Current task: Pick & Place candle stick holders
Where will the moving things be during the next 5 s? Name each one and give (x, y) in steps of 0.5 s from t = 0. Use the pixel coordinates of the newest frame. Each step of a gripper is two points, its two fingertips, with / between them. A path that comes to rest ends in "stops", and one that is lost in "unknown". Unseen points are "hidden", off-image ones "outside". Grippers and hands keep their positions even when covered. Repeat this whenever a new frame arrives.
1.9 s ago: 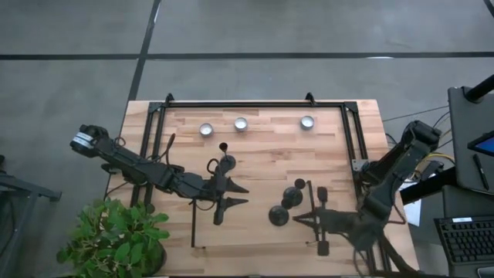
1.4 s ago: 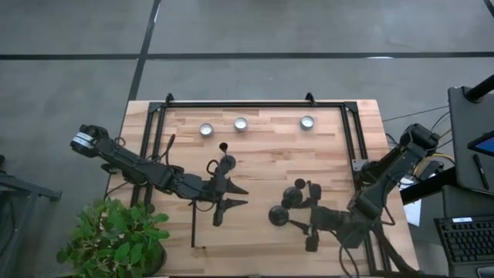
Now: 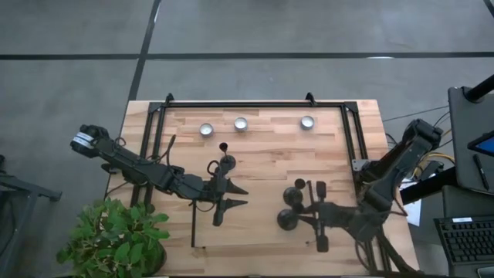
black candlestick holder: (227, 158) (227, 158) (227, 158) (227, 158) (227, 158) (227, 158) (227, 158) (228, 158) (232, 158) (243, 159) (249, 168)
robot's left gripper: (248, 194)/(248, 202) (248, 194)/(248, 202) (248, 194)/(248, 202) (248, 187)/(248, 195) (233, 158)/(239, 169) (223, 136)/(232, 146) (223, 140)/(232, 149) (221, 140)/(228, 147) (225, 140)/(229, 144) (235, 137)/(239, 143) (242, 147)/(244, 154)
robot's right gripper: (290, 214)/(290, 213) (298, 214)/(298, 213) (298, 211)/(298, 211) (298, 214)/(299, 207) (306, 222)/(306, 209) stops

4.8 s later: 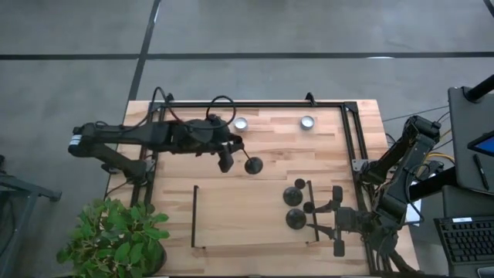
black candlestick holder: (249, 161) (251, 180) (256, 198) (257, 201) (257, 201) (257, 201) (257, 201) (257, 201) (258, 201) (262, 201) (267, 201)
robot's left gripper: (240, 138)/(243, 145) (246, 164)/(246, 173) (257, 185)/(255, 194) (262, 189)/(261, 199) (263, 184)/(261, 198) (247, 177)/(246, 193) (242, 189)/(242, 197) (246, 198)/(246, 199) (247, 204)/(247, 204) (251, 206)/(251, 206) (258, 206)/(258, 206)

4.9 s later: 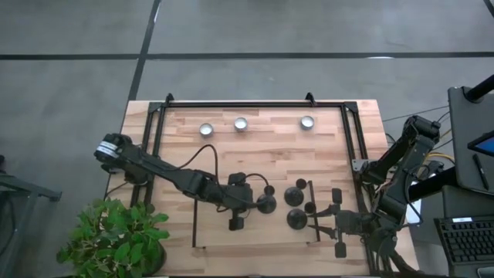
robot's left gripper: (257, 207)/(257, 207) (259, 205)/(259, 205) (263, 198)/(263, 199) (267, 197)/(267, 199) (271, 198)/(271, 201) (272, 199)/(272, 201) (275, 202)/(275, 202) (278, 204)/(278, 204) (270, 206)/(270, 206) (266, 195)/(266, 195) (268, 201)/(268, 201)

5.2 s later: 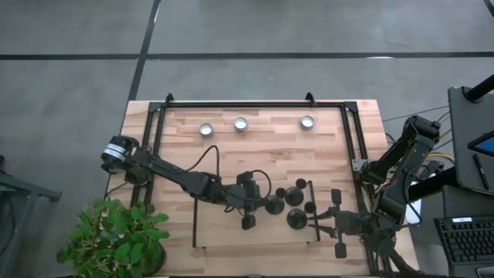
robot's left gripper: (269, 205)/(269, 205) (253, 178)/(253, 178) (239, 137)/(239, 137) (214, 125)/(217, 127) (211, 129)/(215, 134) (209, 128)/(213, 132) (209, 131)/(212, 134) (211, 133)/(211, 133) (214, 129)/(214, 129) (219, 152)/(219, 152) (216, 201)/(216, 201)
robot's right gripper: (307, 224)/(307, 220) (308, 218)/(308, 213) (311, 181)/(312, 180) (313, 168)/(314, 166) (313, 168)/(314, 166) (313, 168)/(314, 167) (313, 168)/(314, 167) (313, 168)/(314, 167) (313, 168)/(314, 167) (313, 169)/(314, 167) (312, 172)/(313, 171)

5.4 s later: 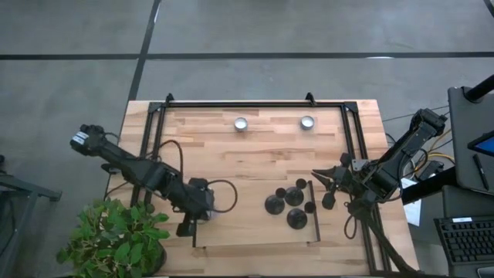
robot's left gripper: (208, 219)/(208, 219) (205, 218)/(205, 218) (205, 213)/(205, 216) (219, 189)/(219, 193) (236, 138)/(237, 141) (245, 128)/(246, 131) (242, 122)/(245, 127) (241, 122)/(244, 128) (241, 122)/(244, 128) (240, 125)/(243, 131) (241, 128)/(242, 129)

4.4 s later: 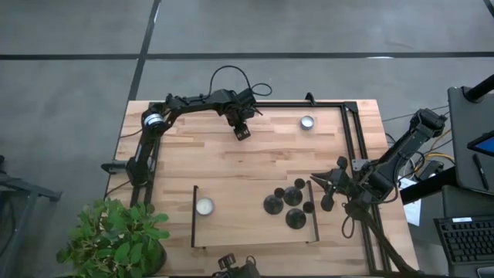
small silver candle cup: hidden hidden hidden hidden (228, 182) hidden hidden hidden hidden hidden (204, 239)
robot's left gripper: (240, 125)/(243, 131) (242, 128)/(242, 129) (237, 129)/(237, 129) (231, 143)/(231, 143) (222, 199)/(222, 199) (207, 235)/(207, 235) (204, 240)/(204, 240) (204, 240)/(203, 242) (201, 244)/(200, 249) (208, 219)/(208, 224) (211, 192)/(211, 192)

